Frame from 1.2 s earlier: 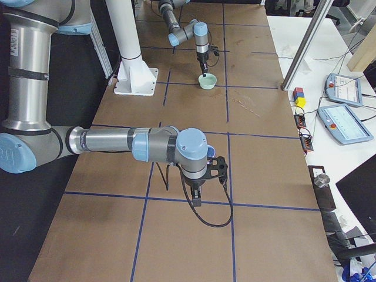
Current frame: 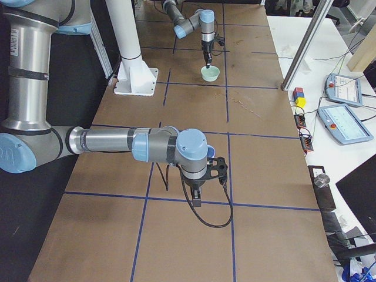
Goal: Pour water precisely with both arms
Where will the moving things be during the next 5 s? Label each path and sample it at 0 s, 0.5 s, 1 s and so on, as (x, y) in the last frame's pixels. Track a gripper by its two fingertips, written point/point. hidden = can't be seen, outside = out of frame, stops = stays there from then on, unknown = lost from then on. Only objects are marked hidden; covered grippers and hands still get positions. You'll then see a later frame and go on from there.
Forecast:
pale green bowl: (210, 73) (215, 56) (214, 42) (211, 30) (210, 22) (211, 25) (210, 29) (208, 32) stops
robot's left gripper: (208, 68)/(208, 68) (214, 51)/(214, 51) (216, 35)/(216, 35) (213, 21)/(213, 22) (210, 18)/(210, 18) (211, 22)/(211, 22) (209, 28)/(209, 28) (208, 30)/(208, 31) (208, 30)/(208, 32) (210, 26)/(208, 29) (214, 12)/(211, 16)

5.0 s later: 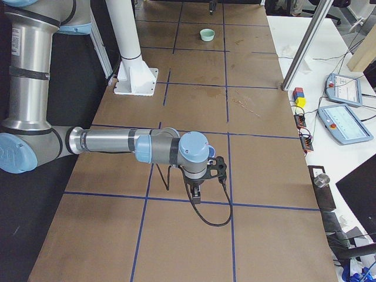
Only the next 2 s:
robot's left gripper: (214, 12)/(211, 16) outside/(208, 1) outside stops

